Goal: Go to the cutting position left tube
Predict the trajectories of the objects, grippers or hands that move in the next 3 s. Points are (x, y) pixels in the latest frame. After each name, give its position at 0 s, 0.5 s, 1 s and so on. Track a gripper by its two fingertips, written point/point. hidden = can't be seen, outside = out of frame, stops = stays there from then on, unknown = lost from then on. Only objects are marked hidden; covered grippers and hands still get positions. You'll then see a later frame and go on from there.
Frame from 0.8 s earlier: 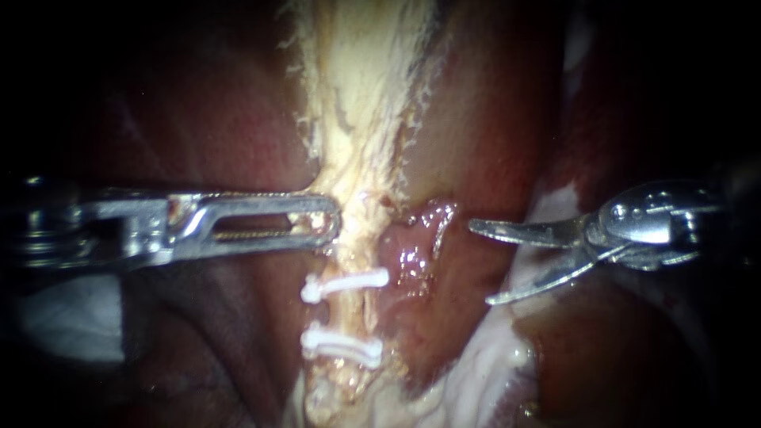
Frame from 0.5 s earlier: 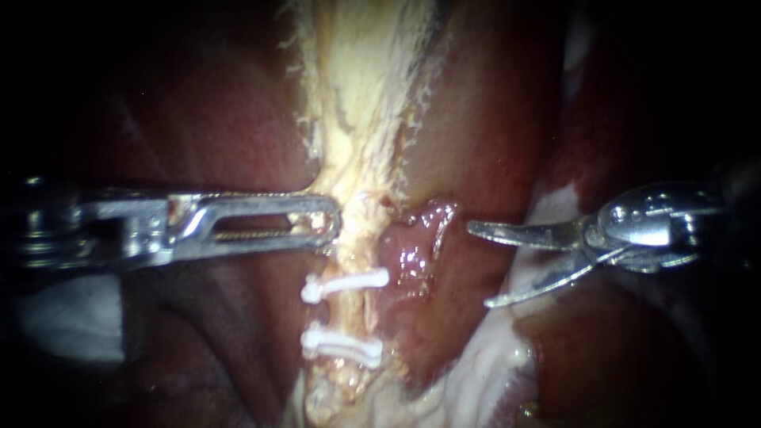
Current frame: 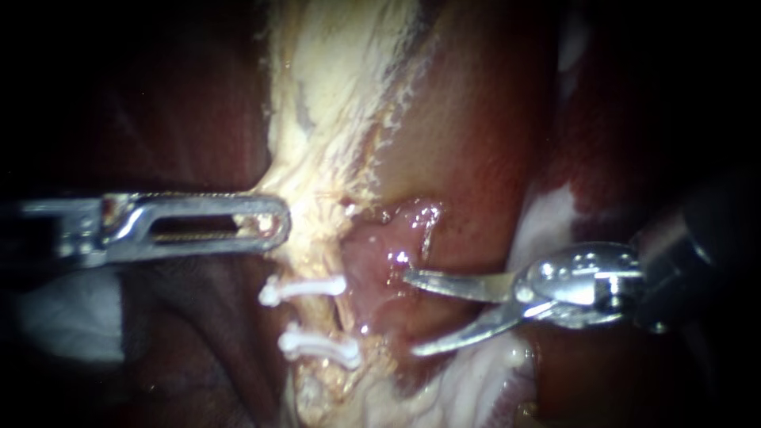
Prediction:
left gripper: (289, 224)/(281, 219) (278, 226)/(270, 221) (272, 226)/(264, 221) stops
right gripper: (403, 275)/(411, 351) (341, 296)/(350, 366) (317, 306)/(328, 371) (291, 306)/(297, 369) (268, 309)/(272, 376) (249, 309)/(252, 372) (230, 309)/(233, 368)

